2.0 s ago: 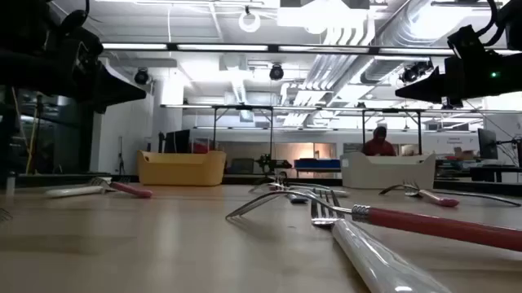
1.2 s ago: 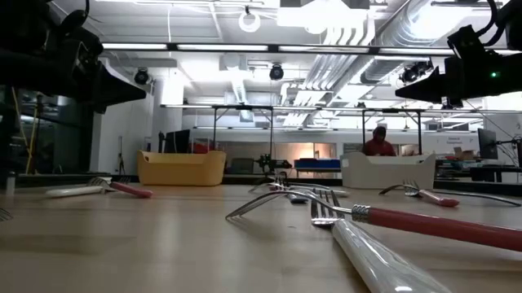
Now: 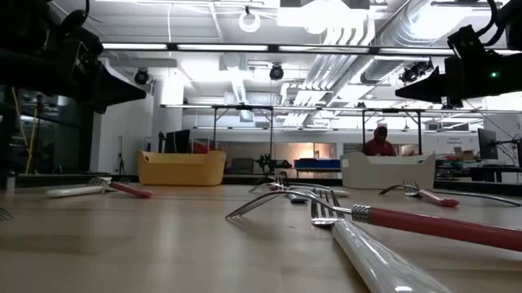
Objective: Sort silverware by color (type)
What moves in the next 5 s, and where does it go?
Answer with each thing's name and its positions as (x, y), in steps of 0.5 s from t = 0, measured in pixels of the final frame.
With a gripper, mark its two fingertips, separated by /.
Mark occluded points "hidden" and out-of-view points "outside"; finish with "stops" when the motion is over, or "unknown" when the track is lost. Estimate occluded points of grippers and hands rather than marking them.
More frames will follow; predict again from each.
white-handled fork: (300, 190) (300, 190) (300, 190) (300, 190) (300, 190) (300, 190) (300, 190) (302, 190) (294, 166) (237, 112) (209, 124)
robot's right gripper: (396, 95)/(396, 95) (394, 92)/(394, 92) (395, 54)/(395, 54) (356, 91)/(356, 91) (309, 128)/(311, 130) (297, 180)/(305, 180) (299, 194)/(303, 194) (300, 194)/(303, 194) (287, 166)/(289, 167) (233, 111)/(235, 112) (208, 122)/(210, 124)

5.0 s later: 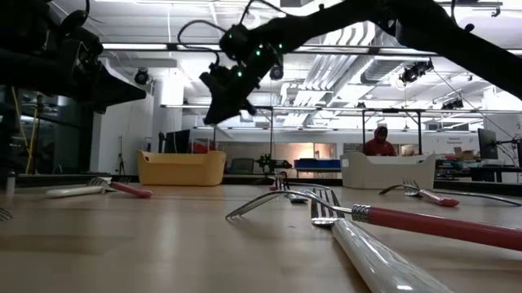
white-handled fork: (209, 124) (204, 132) (199, 141) (197, 150) (197, 152) hidden hidden hidden hidden hidden hidden
robot's right gripper: (208, 122)/(210, 124) (196, 120)/(198, 121) (195, 138)/(198, 139) (196, 150)/(198, 151) (196, 156)/(200, 158) (194, 155)/(202, 158) (200, 119)/(200, 119) (171, 133)/(171, 133) (153, 149)/(153, 149) (180, 131)/(180, 131) (262, 117)/(262, 117)

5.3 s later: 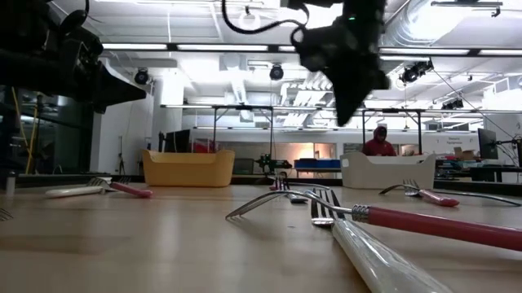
all-metal silver fork: (449, 194) (449, 194) (449, 194) (448, 193) (447, 192) (456, 137) (468, 65) hidden hidden hidden hidden
red-handled fork: (431, 196) (431, 196) (422, 196) stops
robot's right gripper: (344, 130)/(344, 130) (423, 174)/(427, 173) (410, 189)/(425, 185) (407, 198)/(416, 196) (412, 198)/(413, 198) (406, 154)/(407, 154) outside outside outside outside outside

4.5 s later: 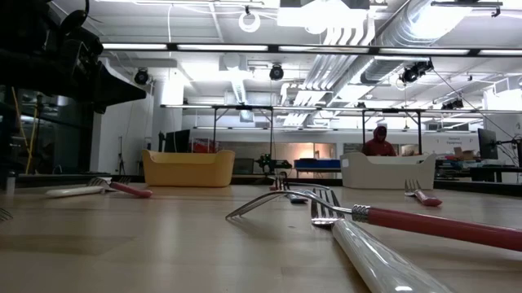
red-handled fork: (383, 218) (383, 218) (383, 218) (383, 218) (383, 218) (383, 218) (383, 218) (383, 218) (383, 218) (391, 221) (395, 153)
robot's right gripper: outside outside outside outside outside (357, 113)/(357, 114) (320, 159)/(332, 169) (315, 184)/(328, 191) (300, 200)/(319, 208) (312, 225)/(320, 227) (297, 172)/(297, 173)

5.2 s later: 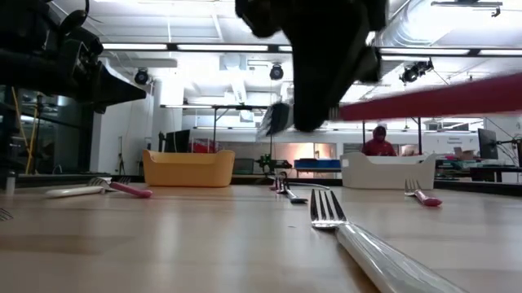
red-handled fork: (395, 107) (365, 59) (386, 96) (389, 122) (392, 149) (393, 160) hidden hidden hidden hidden hidden
robot's right gripper: (306, 129)/(306, 129) (326, 74)/(326, 74) (360, 116)/(360, 116) (372, 151)/(372, 150) (370, 160)/(370, 160) (373, 167)/(372, 167) (373, 154)/(373, 153) (331, 131)/(332, 131) (290, 140)/(293, 141) (290, 167)/(296, 167) (295, 183)/(301, 183)

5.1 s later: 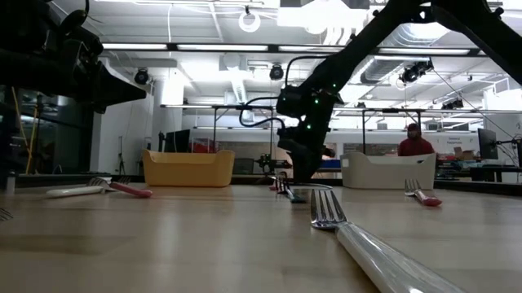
all-metal silver fork: (302, 186) (299, 185) (294, 172) (297, 149) (361, 119) (477, 86) hidden hidden hidden hidden hidden
robot's right gripper: (295, 183)/(302, 183) (301, 186)/(305, 185) (303, 186)/(304, 186) (302, 151)/(304, 152) (370, 120)/(372, 121) outside outside outside outside outside outside

